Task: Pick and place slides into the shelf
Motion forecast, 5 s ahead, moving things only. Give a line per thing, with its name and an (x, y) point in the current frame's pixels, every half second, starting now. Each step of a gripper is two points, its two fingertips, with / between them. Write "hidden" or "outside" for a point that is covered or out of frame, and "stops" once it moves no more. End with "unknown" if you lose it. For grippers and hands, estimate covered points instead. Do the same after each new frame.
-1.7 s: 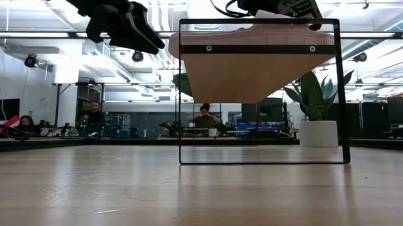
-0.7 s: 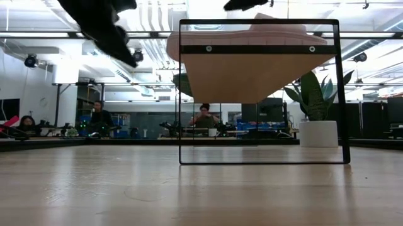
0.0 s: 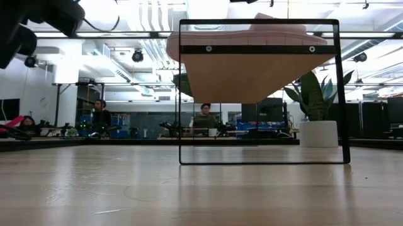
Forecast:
pink slide sandal: hidden hidden hidden hidden hidden (54, 26) (111, 1) (120, 0) (123, 1) (127, 0) (129, 1)
robot's left gripper: outside outside outside outside outside (81, 10)/(81, 10) outside outside outside outside outside

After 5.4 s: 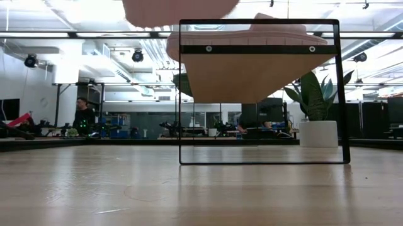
pink slide sandal: (181, 4) (229, 31) (233, 29) (234, 41) (239, 43) stops
robot's right gripper: outside (261, 8)/(260, 8) (279, 3)/(278, 2) (285, 30)/(283, 29) (296, 45)/(295, 44) (294, 31)/(286, 29) (289, 2)/(279, 3) (286, 2)/outside (274, 14)/(264, 11) (286, 20)/(277, 19) (296, 36)/(287, 36)

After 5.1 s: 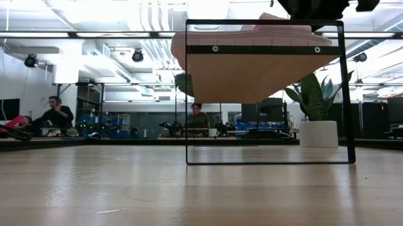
pink slide sandal: (240, 46) (241, 47) (240, 38) (240, 41) (239, 44) stops
robot's left gripper: outside outside outside outside outside outside outside (187, 2)/outside outside (205, 5)/outside (205, 6)/outside
robot's right gripper: (294, 40)/(287, 39) (289, 40)/(288, 40) (285, 27)/(285, 26) (293, 33)/(292, 32) (296, 39)/(295, 38) (300, 46)/(297, 44) (298, 34)/(288, 25) (294, 29)/(284, 20) (291, 20)/(283, 13) (290, 27)/(290, 27) (292, 41)/(292, 41)

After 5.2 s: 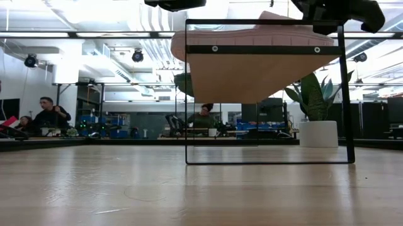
robot's left gripper: (205, 6)/outside (211, 9)/outside (215, 15)/(201, 4) (206, 3)/outside outside outside (196, 4)/outside (197, 7)/outside (191, 32)/(178, 34) (193, 53)/(182, 61) (194, 59)/(188, 65)
robot's right gripper: (294, 47)/(294, 46) (284, 24)/(284, 24) (287, 23)/(286, 23) (291, 40)/(290, 40) (298, 54)/(298, 54) (276, 18)/(275, 18) (263, 37)/(263, 37) (262, 30)/(262, 30) (265, 9)/(261, 8) (265, 7)/(260, 6) (265, 6)/(261, 5)

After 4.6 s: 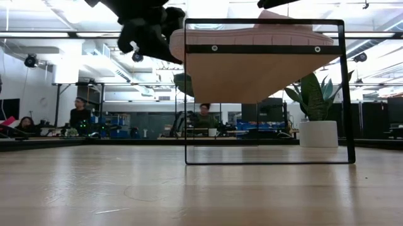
robot's left gripper: (194, 55)/(183, 64) (194, 59)/(189, 64) (193, 60)/(191, 62) (194, 55)/(192, 57) (192, 48)/(191, 51) (191, 56)/(189, 59) (195, 49)/(186, 63) (193, 20)/(186, 35) (178, 5)/(174, 11) stops
robot's right gripper: (265, 7)/(260, 6) (265, 6)/(261, 5) (265, 6)/(261, 5) (265, 6)/(261, 5) (265, 6)/(261, 5) (265, 6)/(261, 5) (265, 6)/(261, 5) (272, 7)/(269, 6) (282, 11)/(279, 12) (293, 29)/(293, 29) (295, 45)/(294, 45)

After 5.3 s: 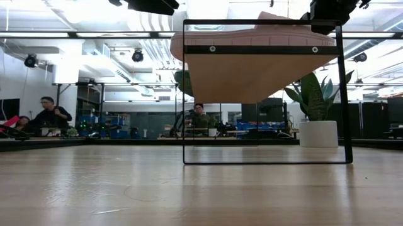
robot's left gripper: (177, 8)/(174, 14) (177, 8)/(174, 14) (177, 9)/(174, 15) (176, 11)/(172, 17) (176, 12)/(172, 17) (168, 5)/outside (142, 19)/(139, 16) (126, 37)/(126, 37) (109, 56)/(109, 56) (97, 58)/(97, 58) (98, 62)/(98, 62)
robot's right gripper: (296, 49)/(296, 49) (301, 32)/(301, 32) (264, 17)/(264, 17) (250, 39)/(250, 39) (243, 31)/(243, 31) outside (274, 5)/(274, 5) (275, 8)/(275, 8) (279, 11)/(279, 11) (279, 17)/(279, 17) (308, 31)/(308, 31)

